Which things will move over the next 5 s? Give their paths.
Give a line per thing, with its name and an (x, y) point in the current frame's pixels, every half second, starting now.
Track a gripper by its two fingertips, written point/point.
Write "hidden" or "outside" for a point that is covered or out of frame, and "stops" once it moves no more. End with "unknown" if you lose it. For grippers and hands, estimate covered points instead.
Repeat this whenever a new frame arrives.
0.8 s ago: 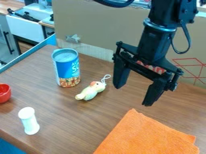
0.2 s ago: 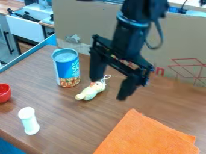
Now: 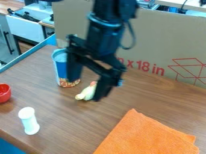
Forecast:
white salt shaker: (29, 121) (29, 121) (29, 121) (29, 121) (29, 121) (33, 118) (46, 106) (59, 94) (72, 81) (116, 83) (159, 84)
black robot gripper: (71, 81)/(96, 100) (23, 85)/(49, 101) (7, 94)/(32, 108) (7, 103)/(28, 114) (21, 111)/(38, 120) (21, 110)/(39, 117) (35, 99)/(52, 105) (49, 88)/(64, 92) (63, 77)/(77, 80) (108, 76)/(121, 81) (153, 75)/(165, 82)

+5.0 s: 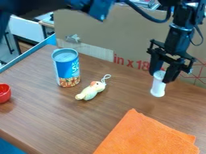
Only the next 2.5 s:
white salt shaker: (159, 84) (160, 90) (160, 97) (160, 100) stops
black robot gripper: (153, 75)/(165, 82) (152, 82)/(165, 91) (151, 90)/(165, 100) (138, 80)/(158, 92) (80, 78)/(105, 89) (35, 76)/(62, 86)

